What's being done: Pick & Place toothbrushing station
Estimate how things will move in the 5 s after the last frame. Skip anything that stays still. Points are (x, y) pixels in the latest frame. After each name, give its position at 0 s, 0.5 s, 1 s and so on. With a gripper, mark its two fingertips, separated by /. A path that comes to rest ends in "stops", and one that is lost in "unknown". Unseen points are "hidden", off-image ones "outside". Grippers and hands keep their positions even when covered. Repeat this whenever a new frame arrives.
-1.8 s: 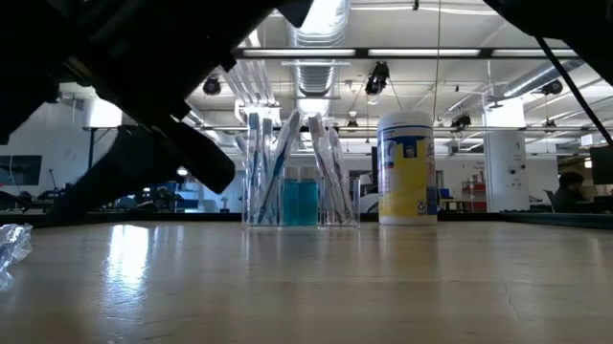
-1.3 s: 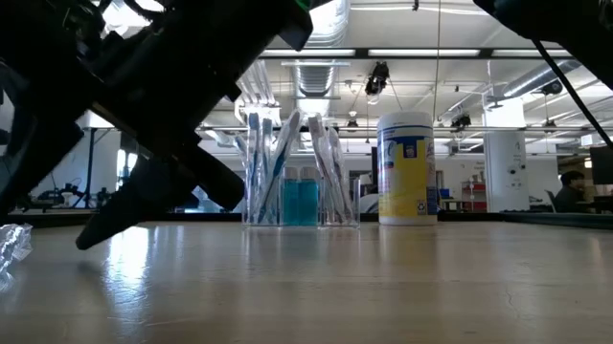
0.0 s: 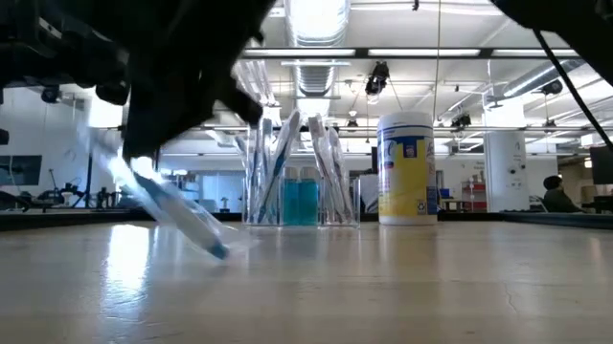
wrapped blue toothbrush: (167, 201) (198, 46) (180, 52) (215, 59) (217, 55) (218, 53) (220, 51) (220, 54) (214, 54) (171, 52) (137, 42)
robot's left gripper: (147, 58)/(146, 57) (146, 56)/(143, 53) (155, 76)/(132, 59) (166, 90)/(142, 70) (191, 85)/(173, 64) (218, 80)/(201, 57) (240, 59)/(221, 33) (236, 46)/(227, 36) (228, 37)/(226, 36) (179, 32)/(177, 30) (144, 13)/(142, 12)
robot's right gripper: (134, 151)/(134, 151) outside outside (224, 20)/(224, 20) (225, 15)/(225, 15) (225, 10)/(225, 10) (226, 12)/(227, 12) (227, 17)/(227, 17) outside/(234, 0) outside outside

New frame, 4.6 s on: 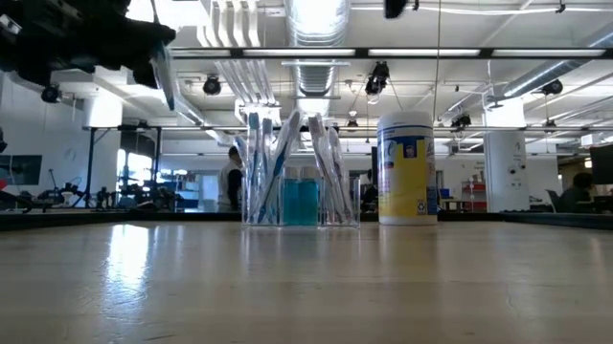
wrapped blue toothbrush: (161, 52) (131, 40) (130, 40) (130, 41) (141, 42) (188, 71) (235, 101) (266, 134) (263, 157) (262, 162) (262, 162)
robot's left gripper: (169, 27)/(167, 25) (141, 17)/(139, 15) (139, 17)/(137, 15) (139, 18)/(137, 16) (153, 23)/(151, 22) (223, 26)/(222, 24) (264, 87)/(263, 86) (273, 129)/(273, 129) (273, 154)/(273, 154) (272, 167)/(272, 167) (273, 152)/(273, 149)
robot's right gripper: outside (423, 5)/(423, 6) (462, 38)/(462, 38) (486, 32)/(486, 33) (483, 39)/(483, 39) (482, 43)/(482, 43) stops

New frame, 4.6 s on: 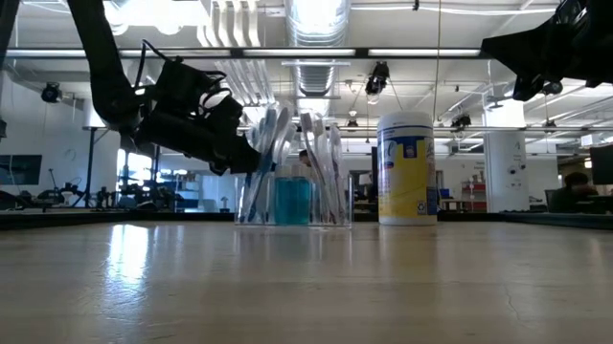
robot's left gripper: (272, 168)/(273, 168) (273, 146)/(273, 142) (265, 108)/(265, 100) (212, 81)/(210, 77) (186, 151)/(186, 151) (184, 164)/(184, 164) (191, 167)/(191, 166) (205, 181)/(205, 180) (226, 192)/(227, 192) (231, 196)/(231, 196) (234, 195)/(234, 195)
robot's right gripper: (482, 45)/(482, 45) (482, 45)/(482, 45) (482, 45)/(481, 45) (482, 44)/(482, 44) (477, 34)/(477, 34) (373, 37)/(373, 37) (328, 117)/(329, 117) (345, 173)/(345, 173) (344, 188)/(345, 188) (345, 196)/(345, 196) (345, 200)/(345, 200)

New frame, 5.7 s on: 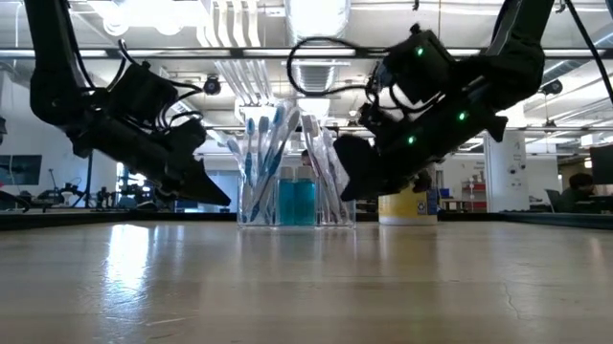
robot's left gripper: (231, 197)/(231, 197) (205, 126)/(205, 125) (206, 60)/(206, 60) (208, 38)/(207, 38) (200, 24)/(200, 24) outside outside outside (134, 36)/(134, 36) (140, 70)/(140, 70) (142, 81)/(142, 80)
robot's right gripper: (341, 198)/(341, 198) (334, 63)/(334, 63) (378, 26)/(378, 26) (420, 12)/(420, 12) (458, 8)/(457, 8) (483, 17)/(482, 18) (490, 26)/(490, 26) (489, 32)/(488, 33) (488, 34)/(488, 34) (484, 50)/(484, 50) (476, 80)/(476, 80)

